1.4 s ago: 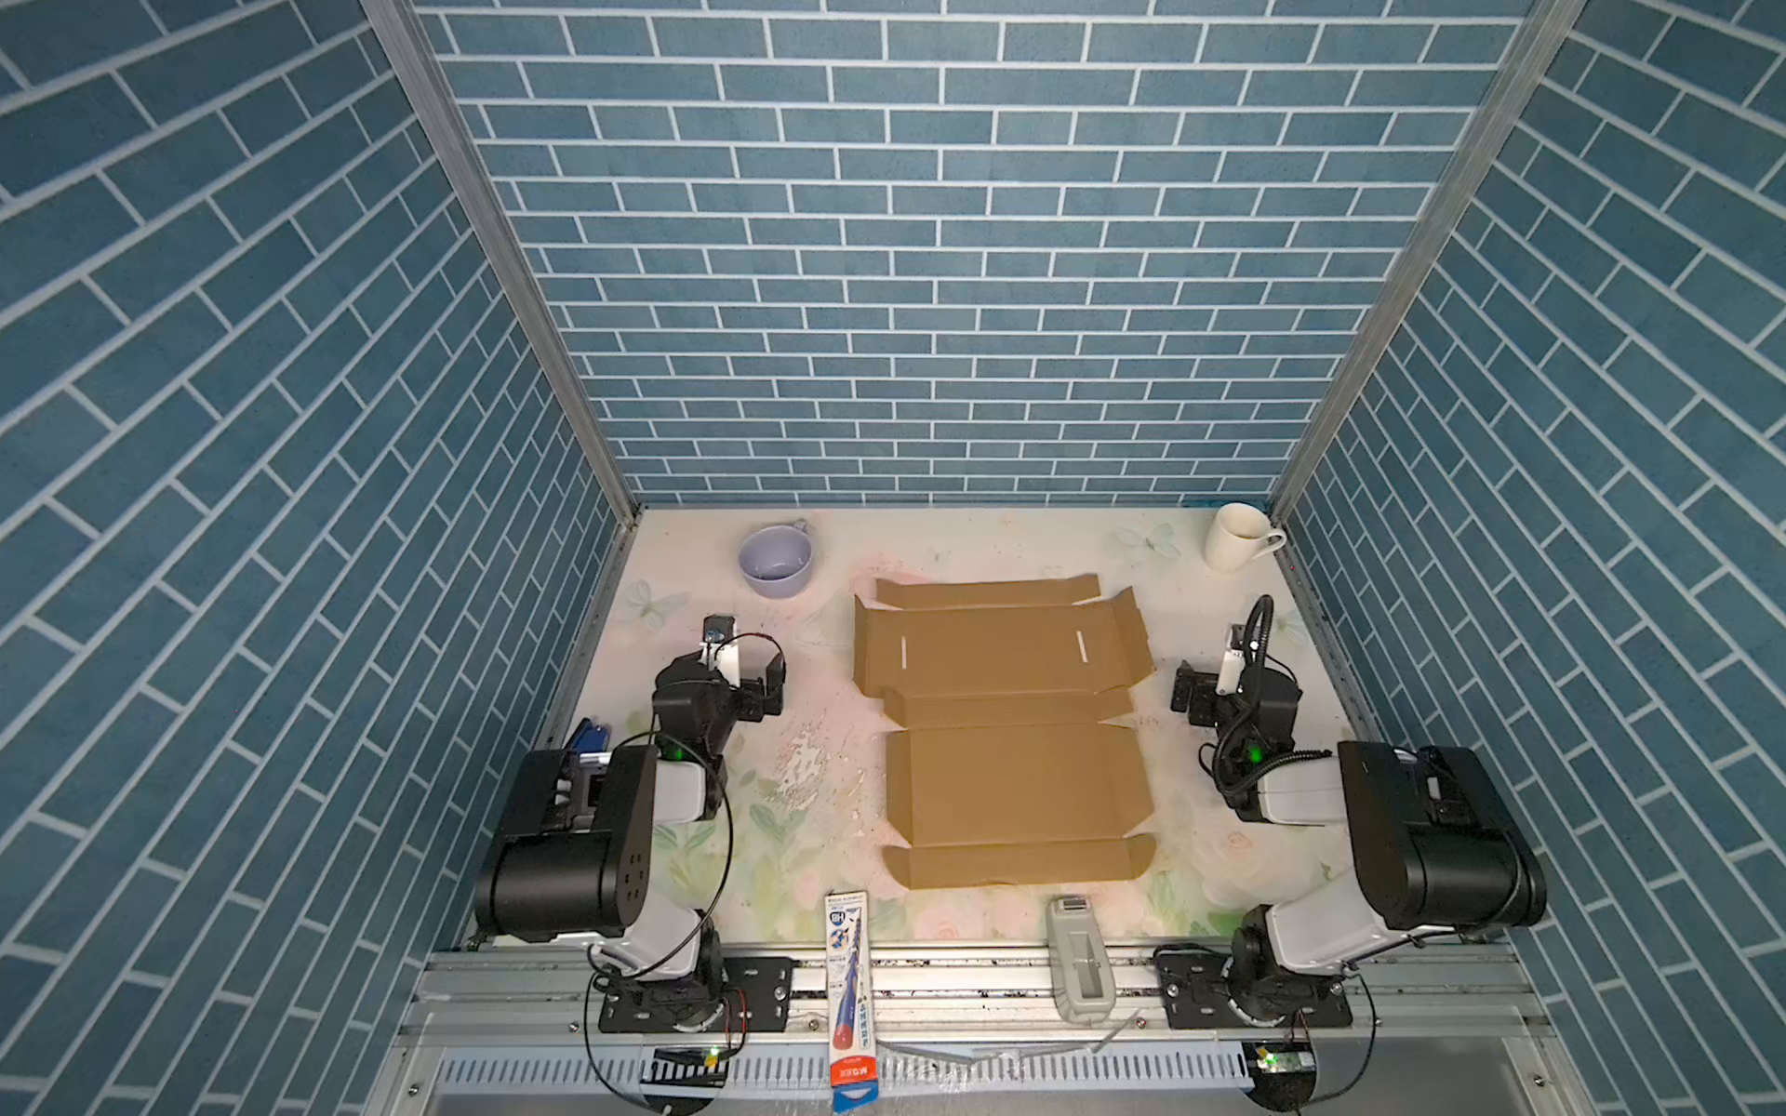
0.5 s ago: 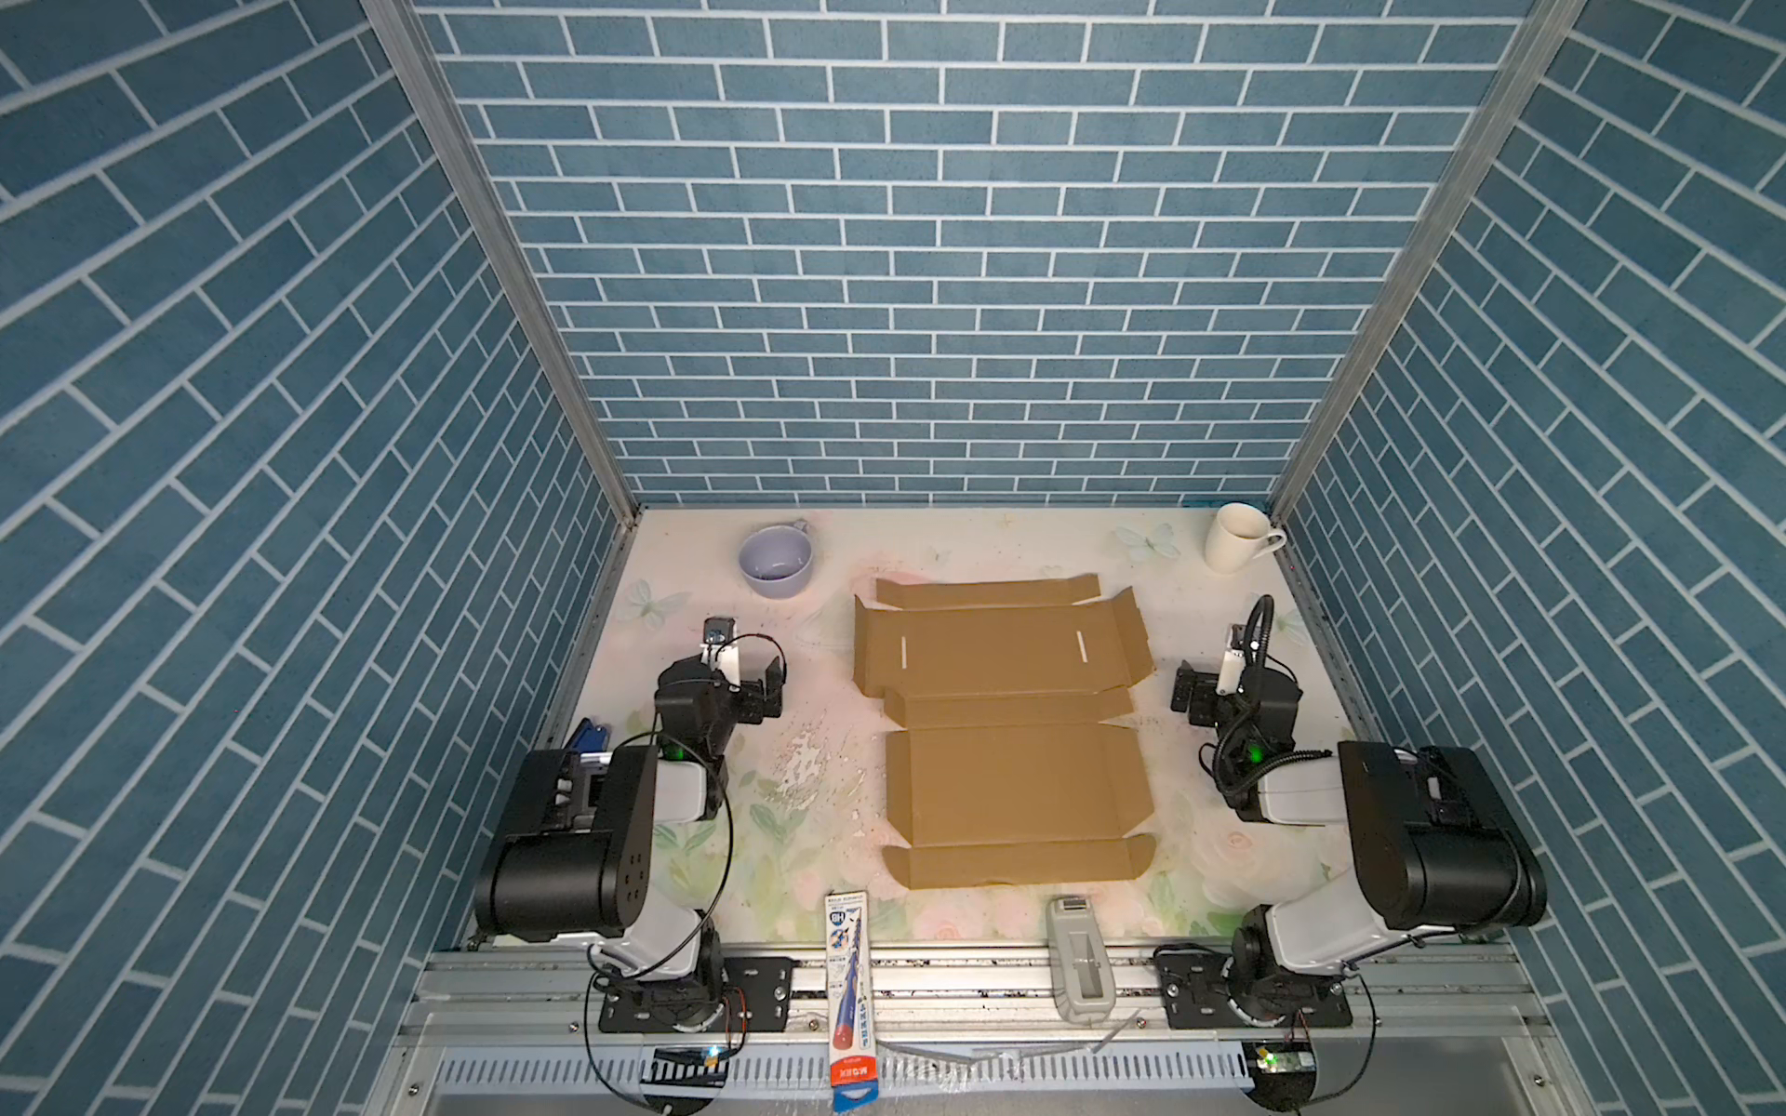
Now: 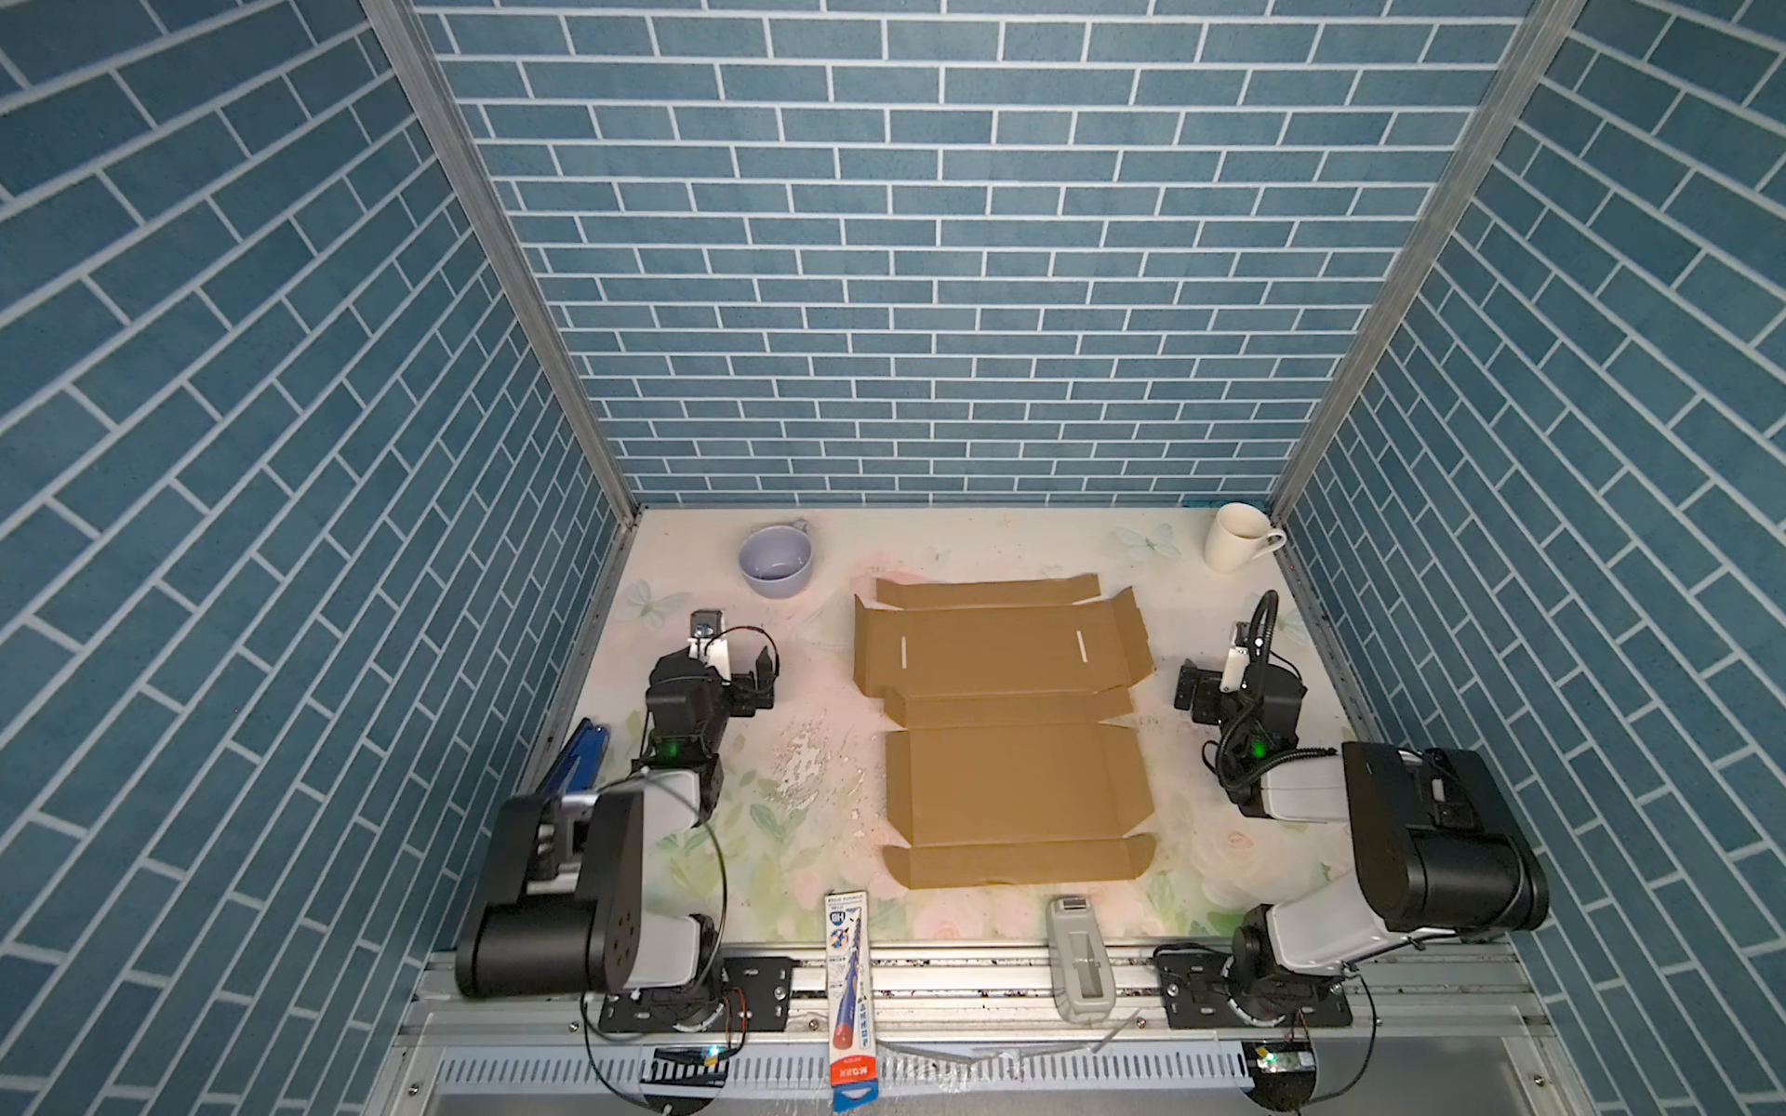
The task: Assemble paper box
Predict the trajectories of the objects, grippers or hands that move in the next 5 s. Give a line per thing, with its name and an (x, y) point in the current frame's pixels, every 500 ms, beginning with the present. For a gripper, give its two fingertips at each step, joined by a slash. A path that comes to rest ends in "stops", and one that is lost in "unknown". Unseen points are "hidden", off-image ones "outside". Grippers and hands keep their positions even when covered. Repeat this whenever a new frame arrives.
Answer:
left gripper: (689, 656)/(767, 653) (747, 624)/(801, 615) (805, 592)/(834, 577) (862, 561)/(868, 538) (872, 583)/(880, 562) (885, 583)/(896, 564) (893, 578)/(901, 561) (887, 583)/(899, 569) (889, 590)/(900, 580) stops
right gripper: (1186, 664)/(1261, 667) (1170, 665)/(1221, 656) (1154, 666)/(1181, 644) (1139, 667)/(1141, 633) (1105, 677)/(1105, 643) (1069, 695)/(1069, 661) (1058, 703)/(1058, 672) (1055, 709)/(1055, 678) (1053, 709)/(1053, 678) (1050, 704)/(1050, 674) (1044, 672)/(1045, 639)

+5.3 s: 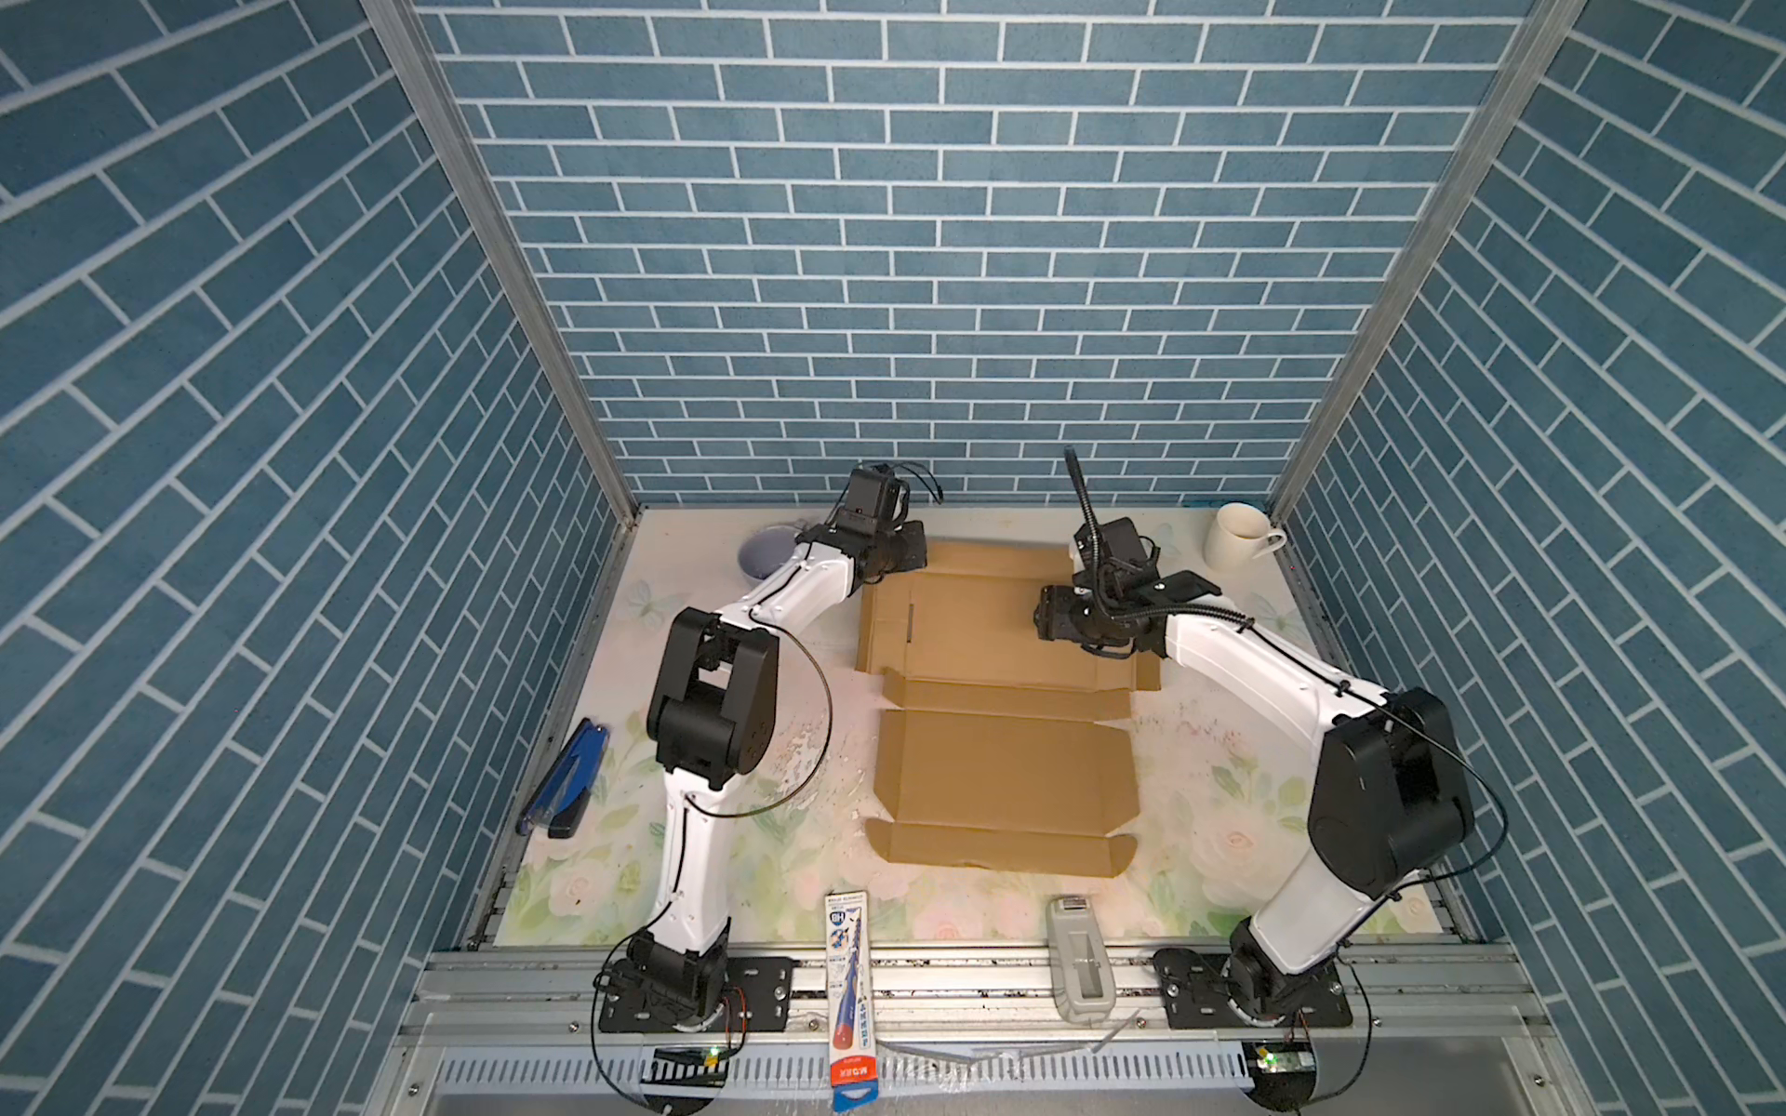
brown cardboard box: (1007, 703) (1014, 698) (1024, 699) (1035, 700) (1041, 708) (1045, 716) (1048, 724) (1050, 733) stops
left gripper: (907, 569)/(915, 564) (902, 578)/(911, 575) (906, 584)/(915, 582) (912, 589)/(921, 589) (918, 597)/(927, 597) (920, 602)/(929, 602) (919, 606)/(929, 606) (907, 605)/(930, 600) (889, 572)/(925, 556) (895, 555)/(920, 535) (908, 597)/(928, 581)
right gripper: (1041, 633)/(1044, 597) (1069, 617)/(1041, 569) (1074, 605)/(1042, 549) (1074, 594)/(1044, 530) (1072, 598)/(1046, 538) (1069, 604)/(1046, 548) (1065, 610)/(1044, 560) (1064, 618)/(1045, 572) (1066, 625)/(1046, 580) stops

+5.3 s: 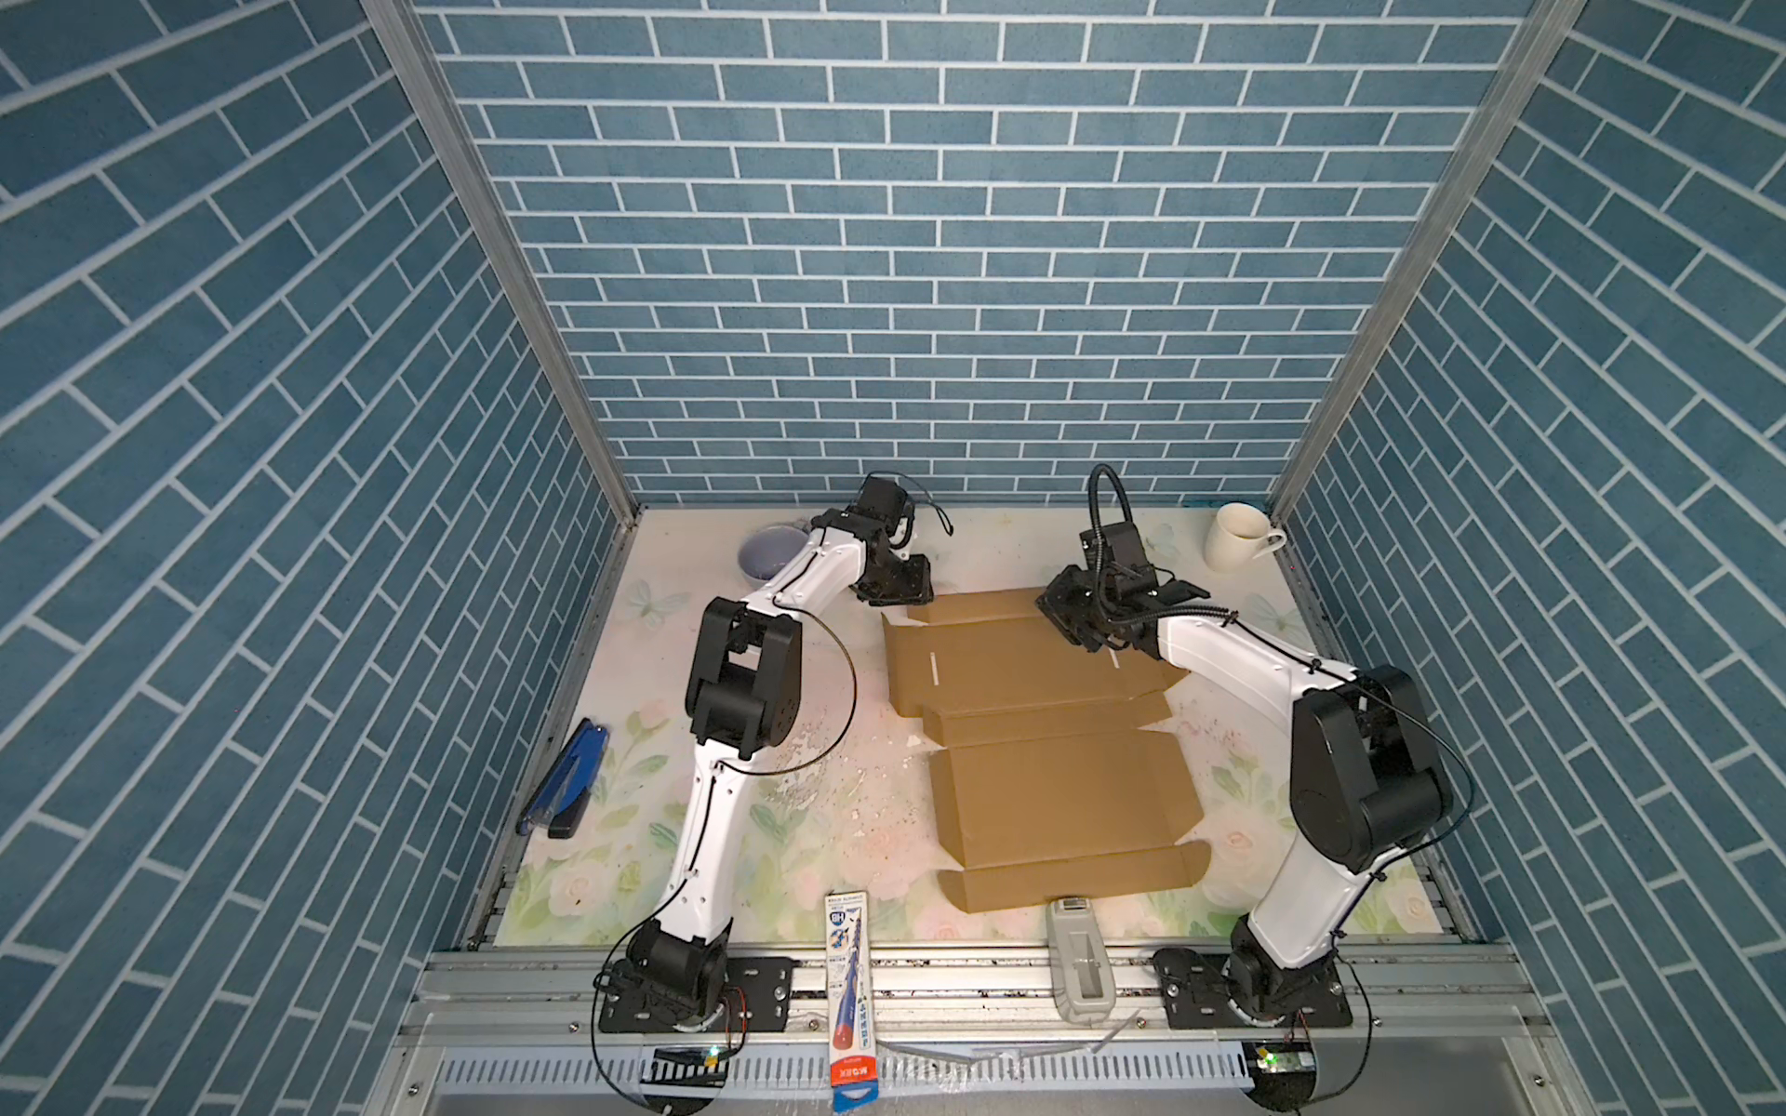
brown cardboard box: (1052, 739) (1043, 742) (1032, 724) (1032, 716) (1032, 713) (1043, 717) (1052, 715) (1063, 706) stops
left gripper: (910, 605)/(929, 591) (910, 612)/(922, 603) (903, 600)/(912, 594) (904, 595)/(912, 593) (906, 599)/(914, 599) (914, 610)/(923, 610) (924, 619)/(932, 619) (938, 631)/(946, 633) (917, 621)/(955, 629) (893, 610)/(957, 620) (851, 621)/(936, 622)
right gripper: (1063, 633)/(1038, 597) (1063, 633)/(1038, 597) (1065, 638)/(1029, 593) (1072, 626)/(1026, 557) (1072, 615)/(1031, 545) (1063, 610)/(1028, 551) (1060, 608)/(1030, 559) stops

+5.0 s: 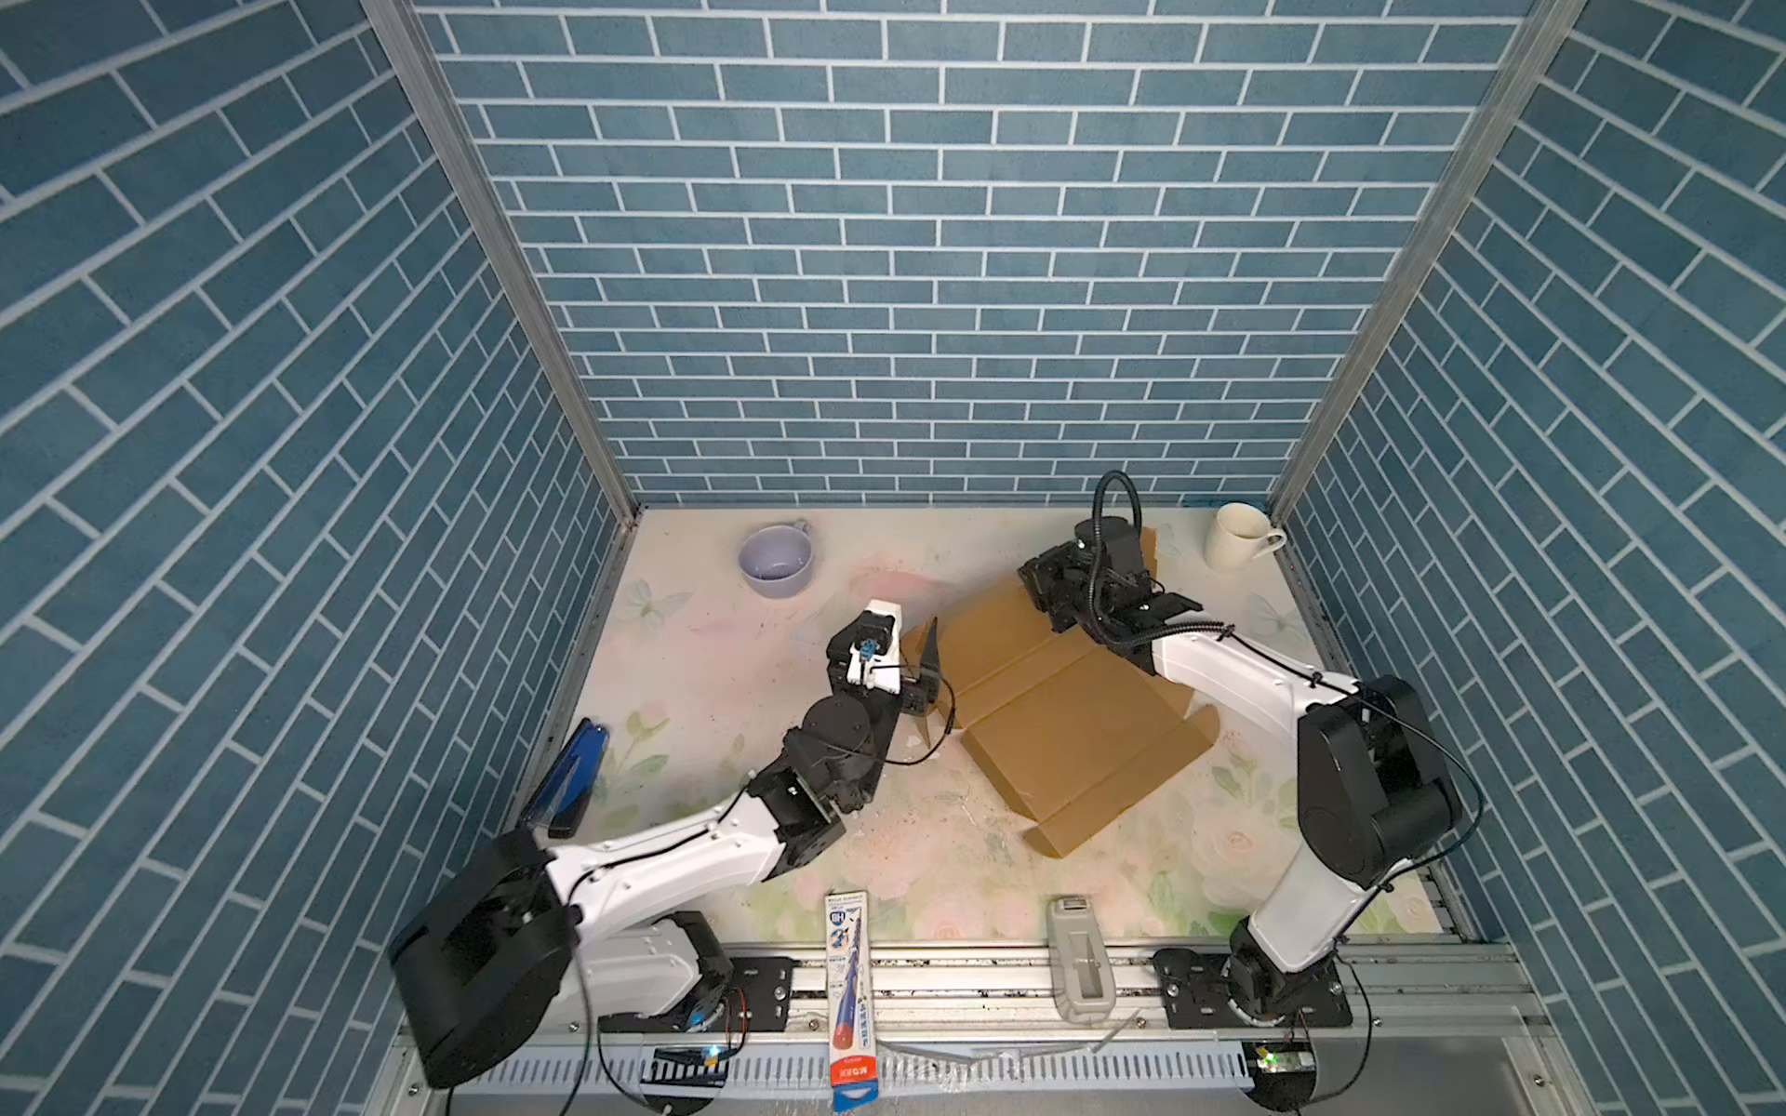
left gripper: (848, 622)/(935, 622) (817, 651)/(907, 652) (841, 695)/(917, 711) (876, 709)/(942, 731) (901, 696)/(963, 719) (919, 686)/(973, 704) (938, 678)/(982, 689) (952, 672)/(985, 681) (960, 672)/(982, 675) stops

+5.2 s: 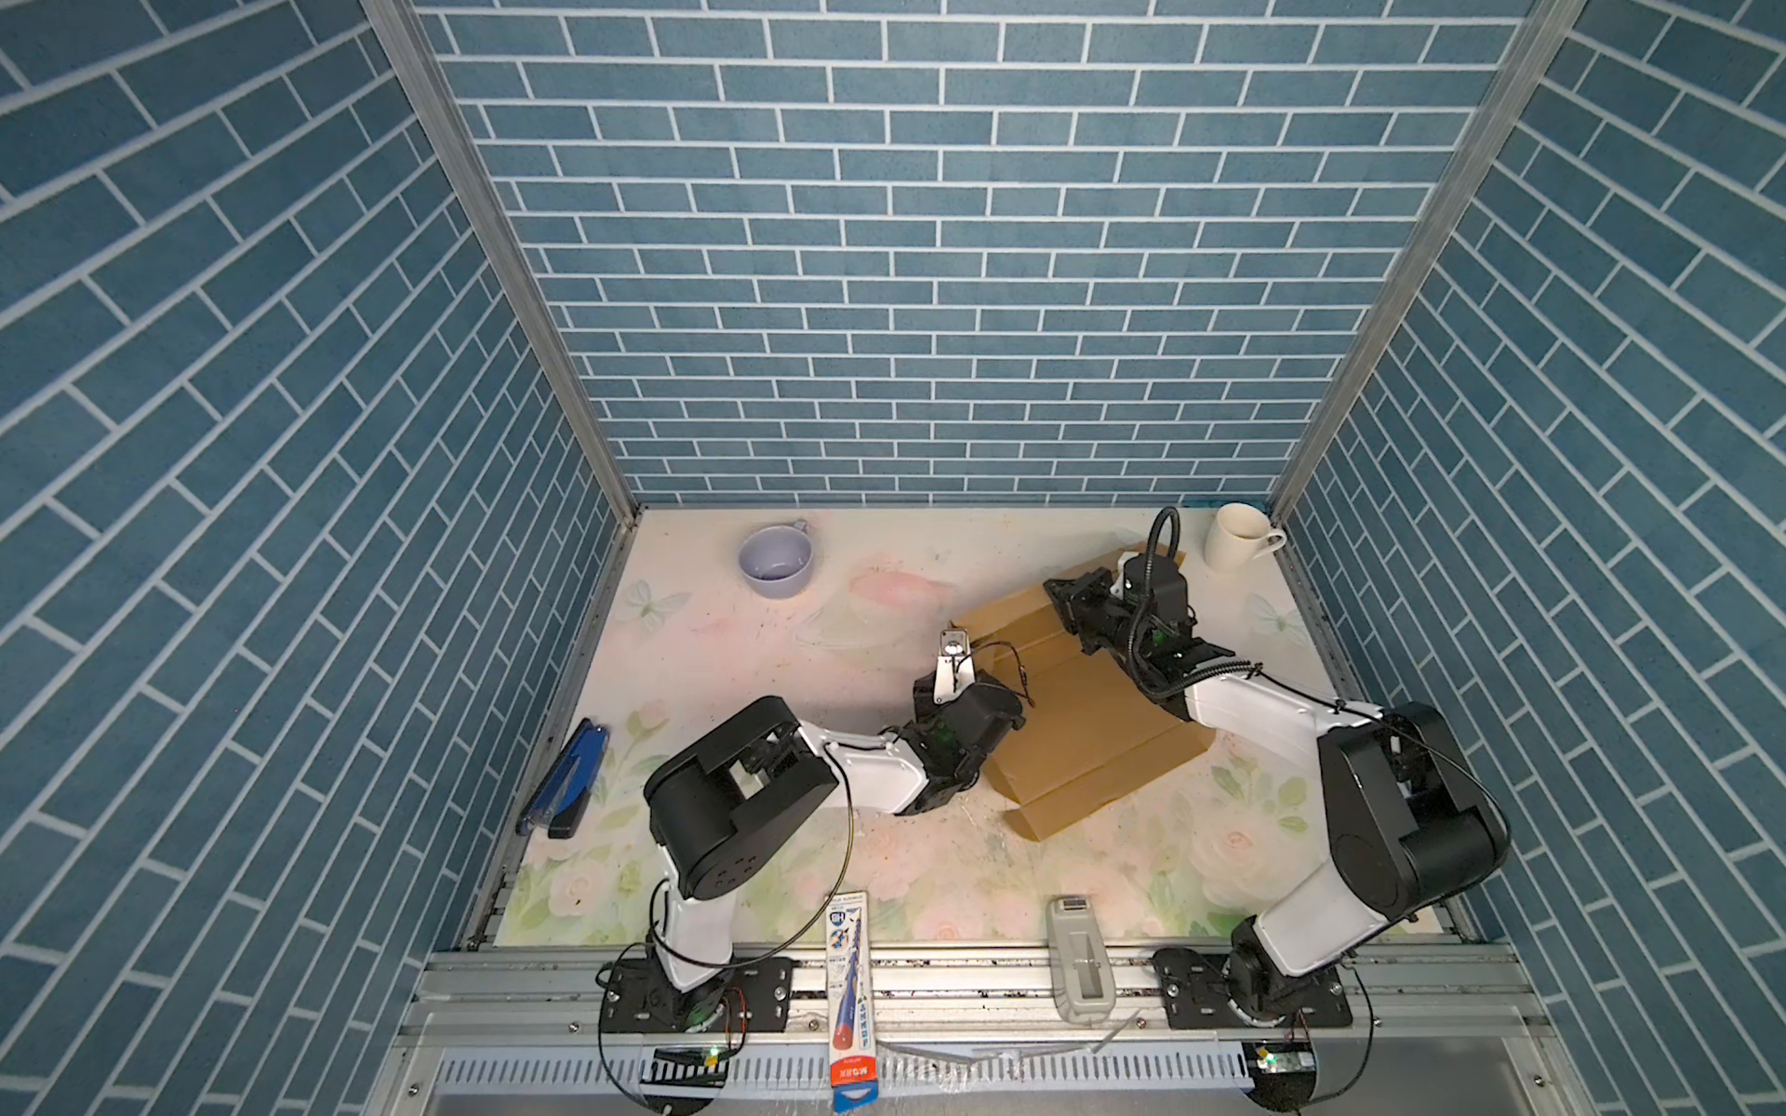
left gripper: (946, 672)/(971, 672) (943, 672)/(977, 672) (941, 672)/(979, 672) (921, 675)/(979, 675) (915, 674)/(974, 674) (920, 672)/(958, 672) (916, 668)/(950, 668) (908, 664)/(944, 664) (898, 664)/(938, 663) stops

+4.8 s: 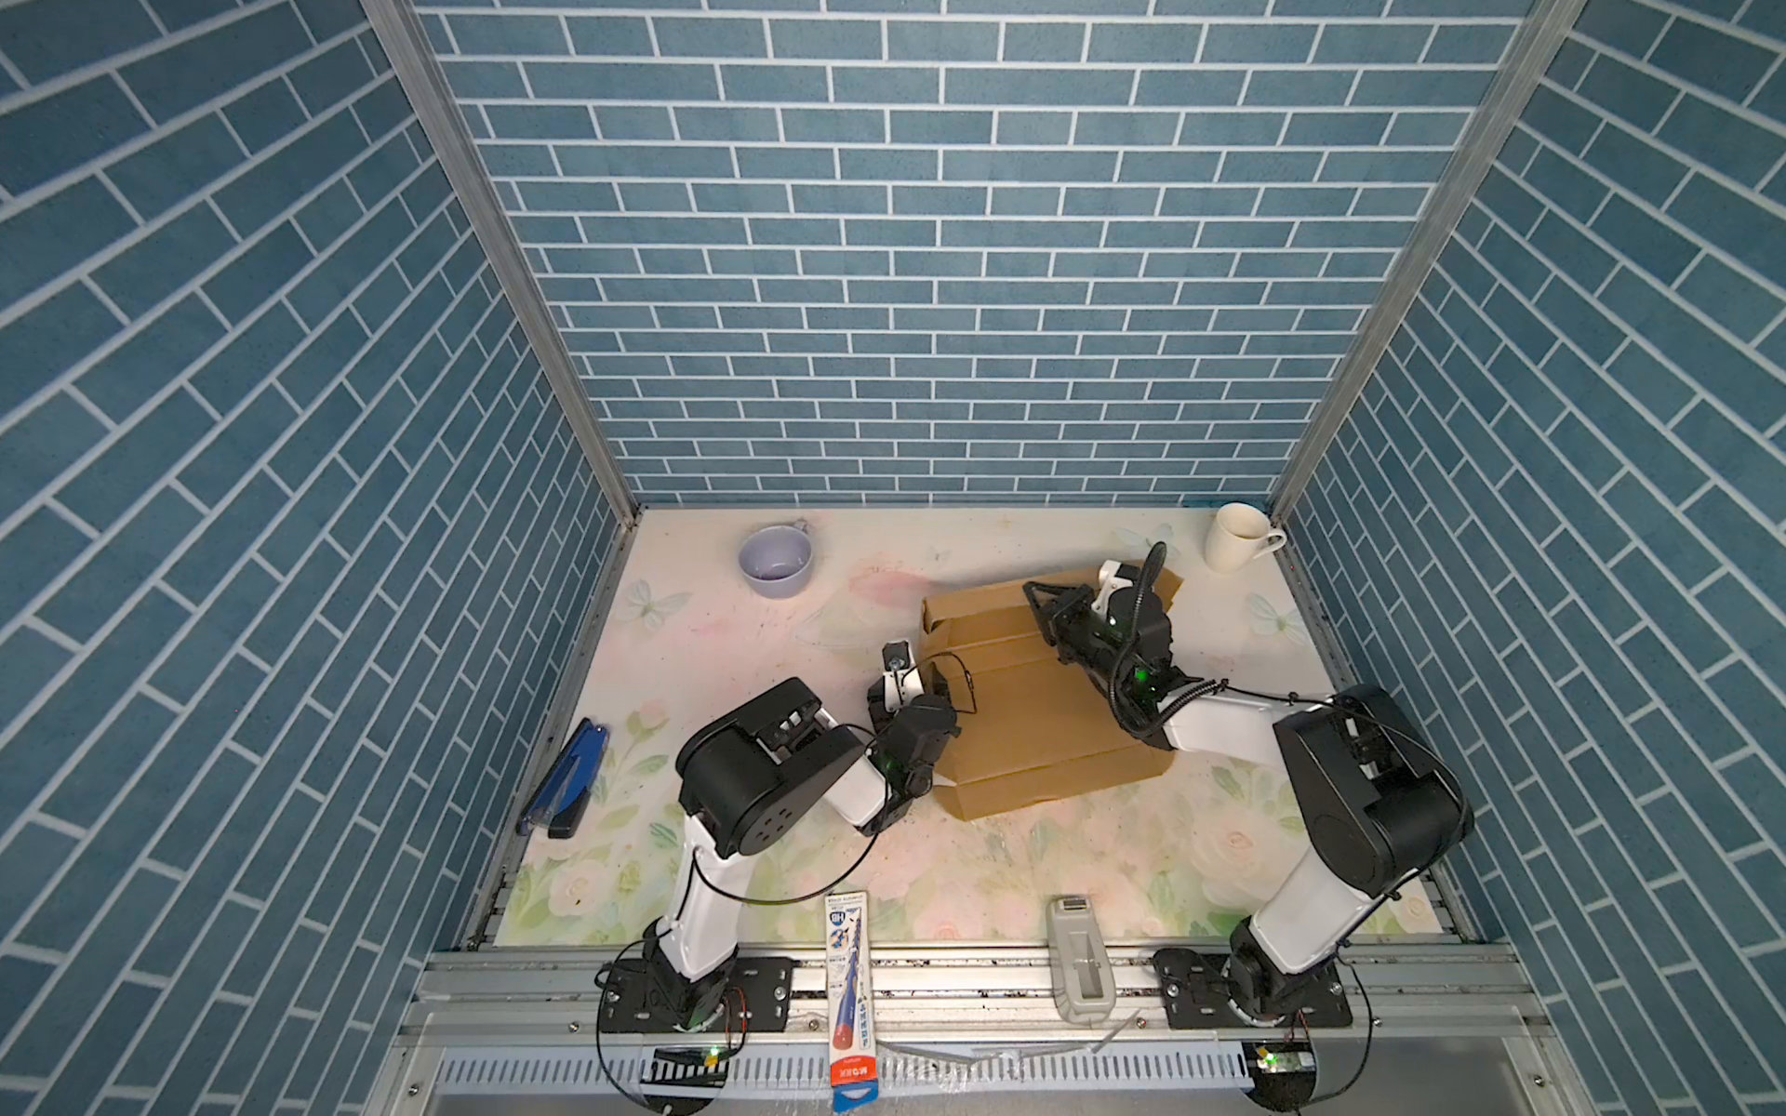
brown cardboard box: (1049, 692) (1049, 692) (1049, 692) (1049, 692) (1043, 692) (1033, 694) (1023, 684) (1020, 684) (1006, 675) (998, 690) (988, 695)
left gripper: (879, 670)/(929, 664) (890, 656)/(934, 651) (902, 640)/(935, 635) (910, 630)/(931, 626) (909, 628)/(923, 625) (899, 626)/(913, 623) (889, 613)/(902, 610) (893, 612)/(904, 609) (889, 619)/(901, 616) (883, 638)/(894, 635) (871, 670)/(882, 667)
right gripper: (1052, 631)/(1027, 586) (1052, 631)/(1027, 586) (1052, 631)/(1027, 586) (1052, 631)/(1025, 586) (1047, 630)/(1019, 585) (1051, 624)/(1023, 580) (1062, 634)/(1036, 589) (1086, 639)/(1064, 600) (1164, 605)/(1144, 564) (1185, 600)/(1163, 564) (1180, 600)/(1155, 564)

